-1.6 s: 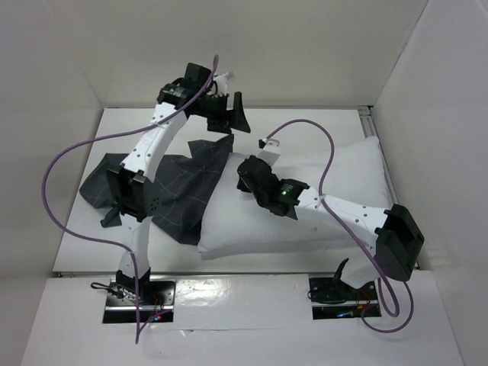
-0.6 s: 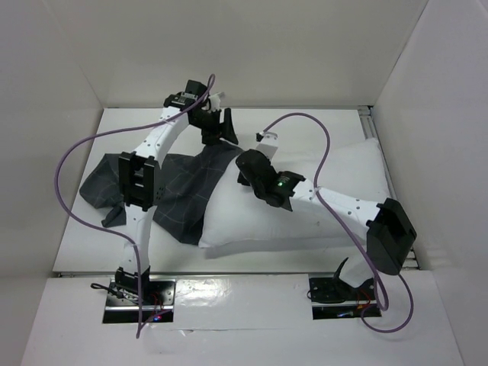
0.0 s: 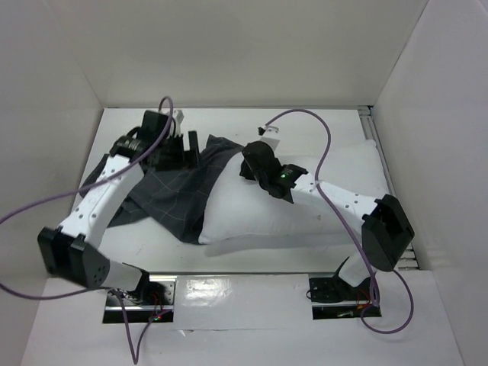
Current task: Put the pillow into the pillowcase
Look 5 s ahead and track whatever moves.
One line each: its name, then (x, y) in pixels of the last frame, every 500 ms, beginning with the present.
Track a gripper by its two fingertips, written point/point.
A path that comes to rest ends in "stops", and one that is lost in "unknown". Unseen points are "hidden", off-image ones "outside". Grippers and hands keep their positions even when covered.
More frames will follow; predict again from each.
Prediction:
robot's left gripper: (178, 167)/(202, 165) (176, 229)/(195, 222) (185, 233)/(199, 228) (187, 231)/(195, 228) (186, 231)/(198, 225) (190, 237)/(201, 230) (186, 233)/(194, 228) (189, 231)/(195, 227) (191, 230)/(196, 227) (190, 227)/(190, 227) (189, 217)/(189, 217)
robot's right gripper: (243, 164)/(250, 165) (236, 166)/(261, 164) (243, 167)/(269, 165) (236, 174)/(262, 167) (221, 199)/(245, 184) (222, 198)/(247, 183) (225, 197)/(249, 183) (225, 197)/(249, 183) (226, 199)/(250, 185) (218, 218)/(239, 200) (232, 190)/(232, 190)

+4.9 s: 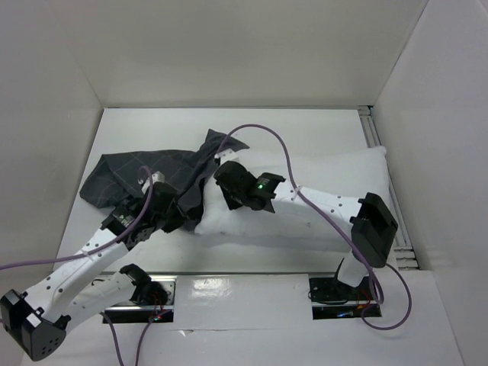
white pillow: (296, 198) (297, 196) (298, 194) (299, 194) (299, 194) (299, 194) (299, 194) (299, 194) (298, 193) (296, 189) (295, 186)
dark grey checked pillowcase: (157, 178) (158, 175) (159, 173) (160, 175) (160, 175) (160, 175) (160, 175) (162, 174) (160, 169) (165, 170) (174, 176)
robot's left gripper: (189, 218)/(189, 218) (193, 216)/(193, 216) (192, 200)/(192, 200) (193, 201)/(199, 199) (191, 191)/(210, 184) (189, 183)/(205, 175) (193, 183)/(208, 175) (199, 171)/(199, 171) (204, 170)/(204, 170) (209, 170)/(209, 170) (210, 164)/(227, 162)
robot's right gripper: (231, 198)/(231, 198) (233, 154)/(233, 154) (233, 173)/(233, 173) (232, 174)/(232, 174) (232, 174)/(232, 174) (231, 176)/(231, 176) (231, 176)/(231, 176) (231, 175)/(231, 175) (232, 168)/(232, 168) (232, 168)/(232, 168) (236, 164)/(256, 164)

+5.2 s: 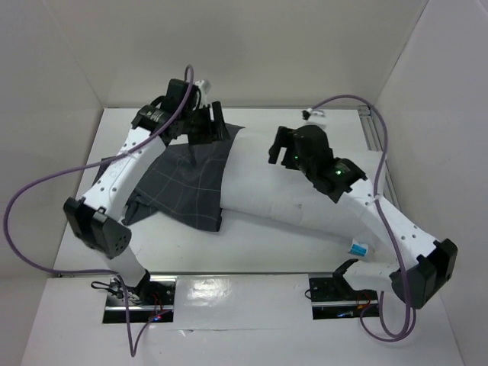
white pillow: (295, 186) (292, 186) (290, 185) (285, 195) (281, 201) (284, 199) (285, 194) (286, 192) (285, 190) stops
dark grey checked pillowcase: (175, 176) (170, 176) (165, 176) (169, 167) (174, 157) (178, 150) (177, 148) (177, 147) (179, 143) stops
robot's left gripper: (213, 142)/(231, 139) (222, 145)/(230, 145) (231, 135)/(231, 135) (262, 135)/(262, 135) (244, 136)/(266, 140) (170, 170)/(193, 169) (183, 208)/(203, 207) (191, 188)/(206, 186) (189, 176)/(201, 173) (198, 176)/(203, 174) (197, 174)/(197, 174)
robot's right gripper: (271, 150)/(296, 154) (332, 167)/(356, 181) (321, 173)/(321, 173) (297, 174)/(297, 174) (290, 175)/(316, 177) (228, 194)/(253, 179) (249, 177)/(249, 177) (254, 171)/(254, 171) (256, 168)/(256, 168) stops

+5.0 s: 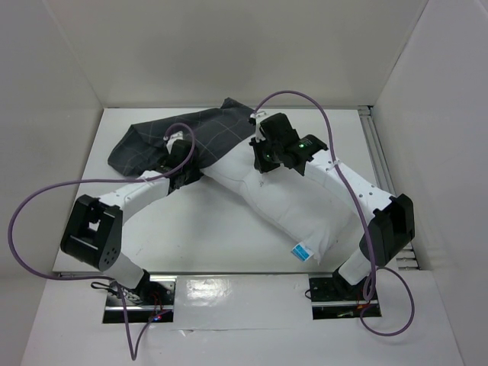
white pillow: (284, 188) (287, 170) (280, 163) (274, 175) (274, 176) (271, 177) (270, 175) (281, 180) (266, 185) (245, 170) (239, 160)
dark grey checked pillowcase: (181, 141) (172, 155) (169, 173) (165, 178) (165, 177) (165, 178) (168, 186) (176, 203) (164, 186) (153, 164) (151, 155)
robot's left gripper: (198, 174)/(198, 174) (218, 179)/(218, 179) (231, 161)/(231, 161) (217, 173)/(226, 172) (193, 205)/(211, 202) (204, 200)/(204, 200) (252, 181)/(252, 181) (247, 151)/(247, 151) (238, 149)/(238, 149) (213, 111)/(233, 106) (161, 89)/(178, 84)
robot's right gripper: (257, 165)/(257, 165) (260, 151)/(260, 151) (260, 144)/(260, 144) (240, 165)/(261, 163) (293, 164)/(319, 169) (303, 192)/(321, 196) (294, 179)/(294, 179) (319, 161)/(319, 161) (314, 193)/(314, 193) (289, 119)/(306, 130) (316, 111)/(336, 121)

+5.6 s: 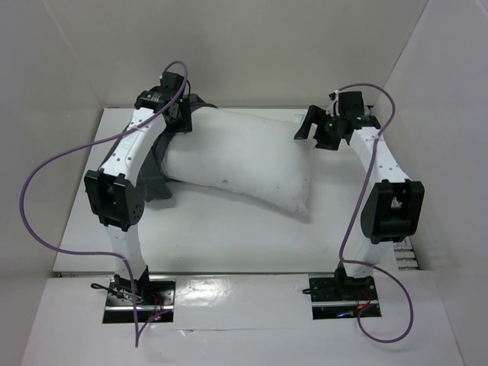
white pillow: (240, 156) (251, 159) (264, 162) (269, 161) (264, 163) stops
dark grey checked pillowcase: (153, 153) (173, 148) (198, 143) (194, 159) (188, 158) (185, 155) (180, 148) stops
robot's left gripper: (166, 132)/(184, 131) (175, 134)/(175, 134) (267, 141)/(267, 141) (243, 127)/(254, 120) (179, 136)/(198, 129) (172, 163)/(172, 163) (119, 108)/(126, 104) (171, 128)/(187, 126) (198, 197)/(221, 202) (189, 208)/(209, 210) (191, 199)/(196, 199)
robot's right gripper: (295, 138)/(315, 146) (292, 153)/(300, 157) (290, 146)/(290, 146) (304, 137)/(327, 145) (231, 144)/(254, 140) (245, 153)/(245, 153) (251, 152)/(251, 152) (256, 138)/(278, 138) (317, 146)/(340, 156) (319, 156)/(342, 166) (315, 165)/(339, 175)

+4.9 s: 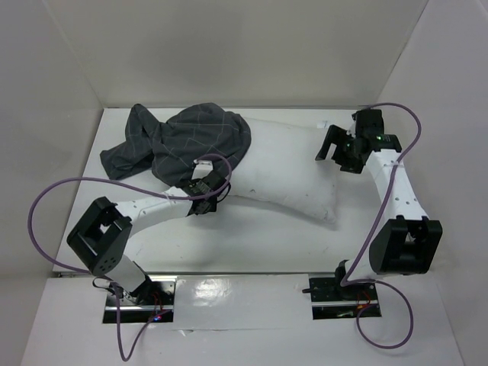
white pillow: (265, 164) (265, 163) (259, 148) (254, 155) (248, 196) (227, 183) (228, 174) (227, 174) (221, 175) (228, 171) (253, 156)
dark grey checked pillowcase: (179, 147) (179, 146) (187, 144) (173, 141) (149, 184) (134, 161) (139, 153) (141, 149) (144, 146) (156, 142) (179, 136)
robot's left gripper: (187, 203)/(205, 203) (204, 190)/(204, 190) (270, 157)/(270, 157) (257, 127)/(257, 127) (263, 135)/(263, 135) (236, 133)/(252, 128) (206, 109)/(222, 110) (160, 155)/(184, 153) (152, 155)/(169, 150) (153, 161)/(153, 161) (249, 117)/(249, 117)
robot's right gripper: (317, 158)/(340, 168) (309, 181)/(328, 190) (292, 155)/(292, 155) (296, 147)/(296, 147) (307, 182)/(307, 182) (297, 154)/(312, 165) (312, 135)/(330, 148) (273, 168)/(293, 176) (266, 178)/(286, 186) (258, 192)/(264, 194) (279, 128)/(279, 128)

